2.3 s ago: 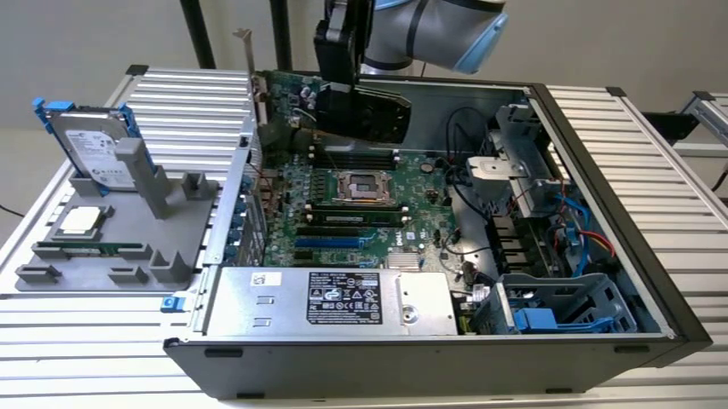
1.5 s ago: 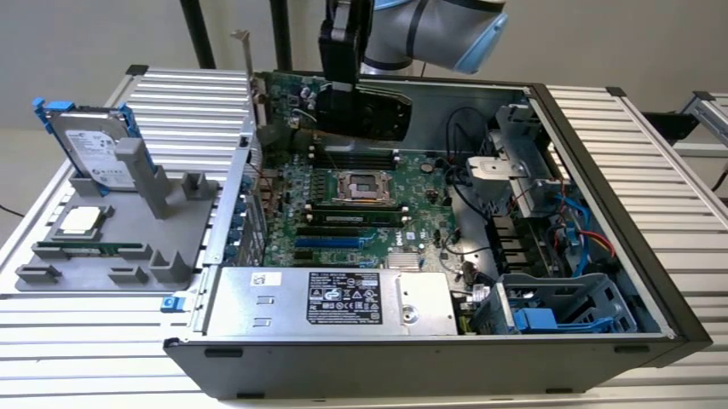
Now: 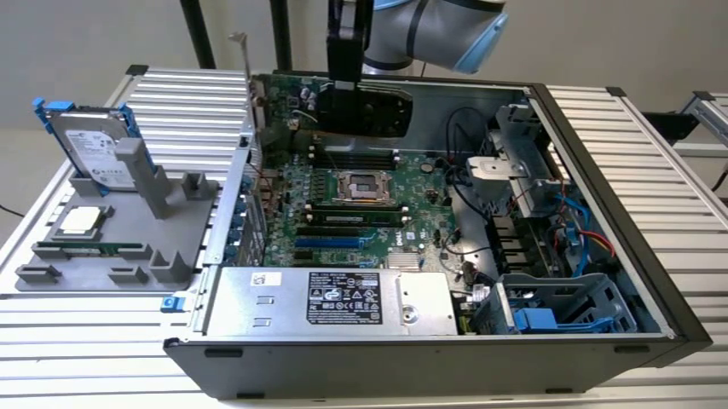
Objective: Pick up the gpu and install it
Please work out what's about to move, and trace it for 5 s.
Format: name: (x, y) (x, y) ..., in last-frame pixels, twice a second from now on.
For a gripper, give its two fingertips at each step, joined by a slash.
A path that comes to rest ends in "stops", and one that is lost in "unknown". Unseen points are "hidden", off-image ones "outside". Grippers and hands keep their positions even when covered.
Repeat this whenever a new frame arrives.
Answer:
graphics card: (330, 107) (330, 107) (330, 107) (330, 108) (331, 110) (333, 113) (336, 116) (339, 119) (341, 123) stops
gripper: (345, 102)/(345, 102) (345, 102)/(345, 102) (345, 102)/(345, 102) (345, 102)/(345, 102) (346, 105)/(346, 105) (348, 108)/(348, 108) (351, 111)/(351, 111) (354, 114)/(354, 114) (358, 117)/(358, 117) stops

